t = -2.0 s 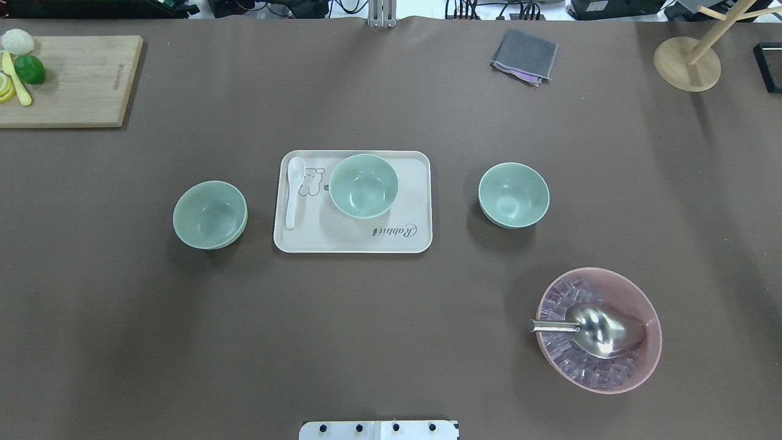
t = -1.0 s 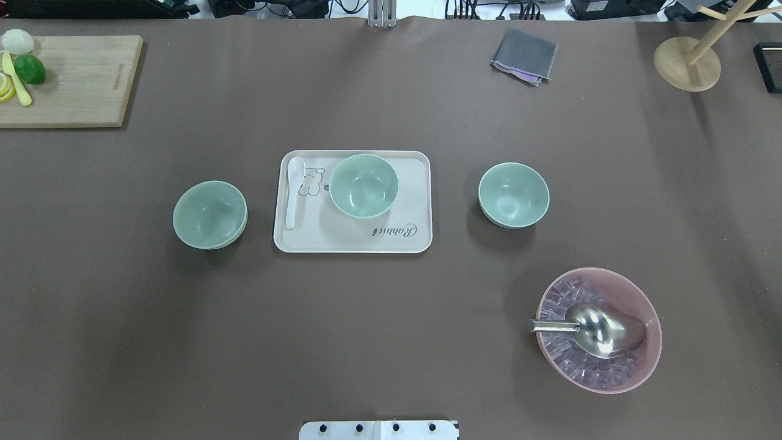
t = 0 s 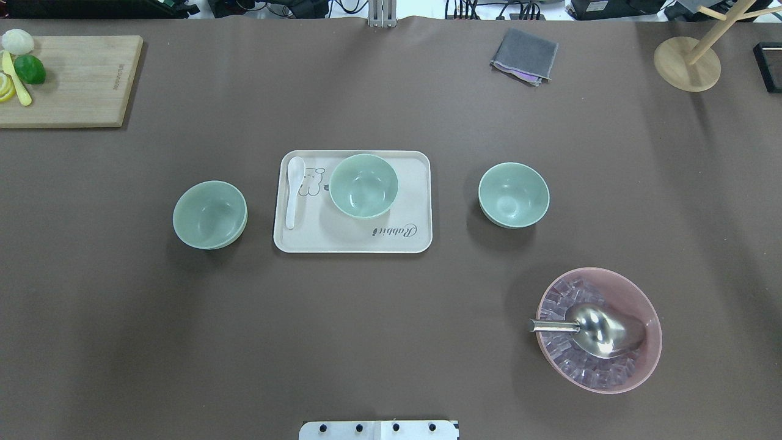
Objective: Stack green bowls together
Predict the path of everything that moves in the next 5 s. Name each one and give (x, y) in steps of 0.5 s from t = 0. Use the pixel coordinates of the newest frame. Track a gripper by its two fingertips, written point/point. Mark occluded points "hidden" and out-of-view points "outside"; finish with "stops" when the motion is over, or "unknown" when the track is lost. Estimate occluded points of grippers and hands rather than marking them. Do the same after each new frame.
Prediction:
robot's left gripper: outside outside outside outside outside outside outside outside outside (39, 151)/(88, 149) (133, 176)/(178, 172)

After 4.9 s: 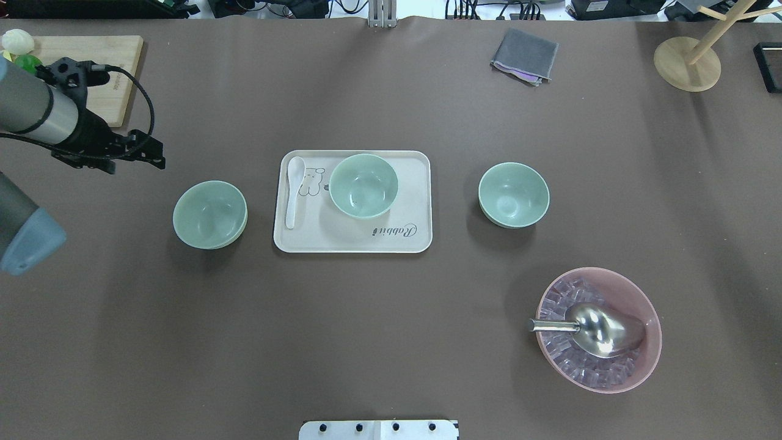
green bowl: (210, 215) (210, 215) (210, 214) (218, 194) (226, 174) (235, 159) (246, 148) (254, 141) (254, 141) (255, 139) (277, 142)
green bowl: (513, 196) (513, 196) (513, 196) (513, 196) (513, 196) (513, 196) (513, 196) (513, 196) (513, 196) (506, 187) (501, 169)
robot's left gripper: (124, 172)/(170, 168) (153, 194)/(197, 191) (164, 208)/(203, 207) (184, 213)/(192, 212) (183, 194)/(185, 194) (209, 159)/(211, 158) (218, 150)/(220, 150) (219, 150)/(221, 150) (219, 151)/(221, 150) (219, 150)/(221, 150) (244, 155)/(246, 154)
robot's right gripper: outside outside (779, 157)/outside (767, 156)/outside (732, 150)/(780, 144) (632, 145)/(679, 139) (551, 179)/(594, 172) (525, 197)/(565, 191) (525, 203)/(549, 199) (536, 193)/(538, 193) (530, 168)/(532, 168)

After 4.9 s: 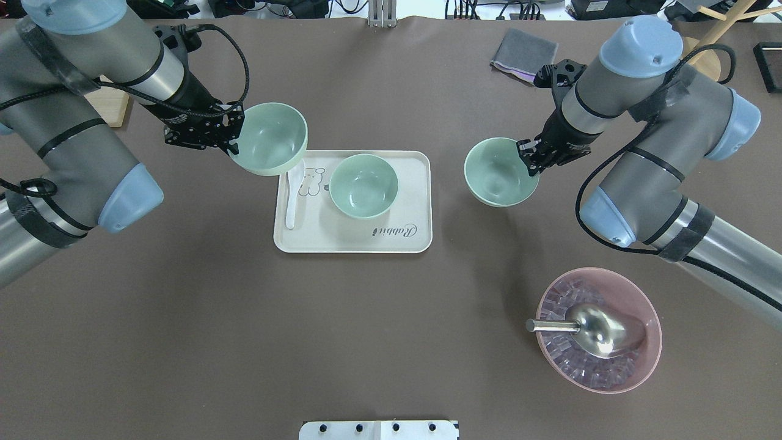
green bowl: (268, 139) (326, 155) (349, 167) (364, 176) (364, 174) (364, 174) (364, 174) (364, 175) (365, 178) stops
green bowl: (501, 172) (501, 151) (506, 143) (511, 138) stops
robot's left gripper: (237, 152)/(239, 152) (287, 169)/(289, 168) (323, 184)/(325, 183) (328, 190)/(330, 189) (329, 187)/(330, 186) (330, 186)/(332, 185) (329, 187)/(331, 187) (331, 190)/(333, 189) stops
robot's right gripper: (531, 170)/(533, 170) (528, 156)/(530, 156) (540, 143)/(543, 143) stops

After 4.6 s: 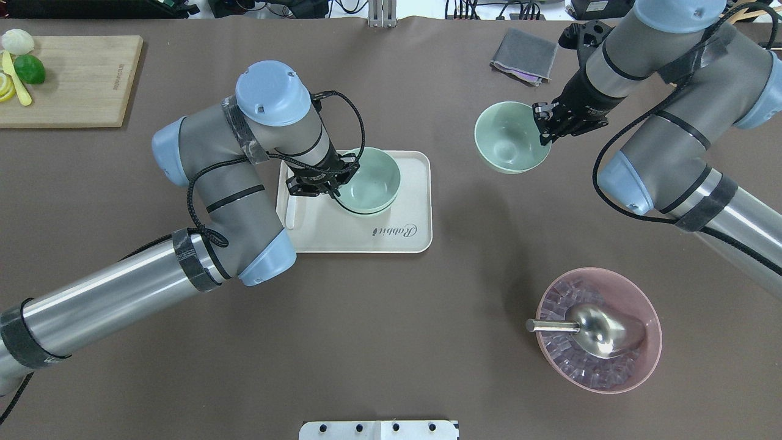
green bowl: (512, 137) (512, 137) (512, 137) (509, 136) (499, 136) (446, 145) (382, 162) (362, 170) (363, 172) stops
robot's left gripper: (332, 193)/(334, 192) (332, 193)/(333, 192) (329, 193)/(333, 191) (317, 190)/(349, 177) (288, 169)/(332, 151) (238, 160)/(284, 146) (206, 160)/(253, 147) stops
robot's right gripper: (543, 142)/(545, 142) (543, 142)/(545, 142) (542, 142)/(545, 143) (542, 142)/(544, 142) (527, 141)/(530, 142) (472, 152)/(474, 152) (410, 169)/(412, 170) (399, 179)/(401, 179) stops

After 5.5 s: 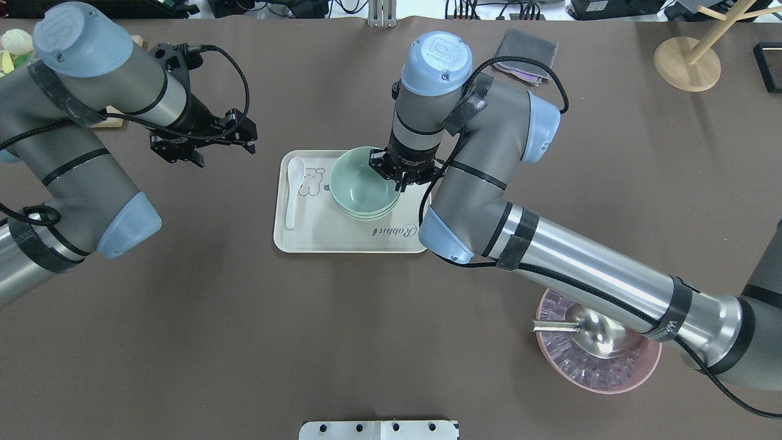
robot's left gripper: (204, 161)/(250, 149) (204, 161)/(250, 149) (204, 161)/(250, 150) (203, 161)/(250, 149) (184, 142)/(231, 129) (49, 110)/(107, 105) outside outside outside outside outside
robot's right gripper: (400, 188)/(402, 188) (398, 187)/(400, 188) (399, 186)/(401, 186) (389, 182)/(404, 185) (392, 150)/(435, 159) (492, 139)/(541, 143) (665, 137)/(716, 131) outside outside outside outside

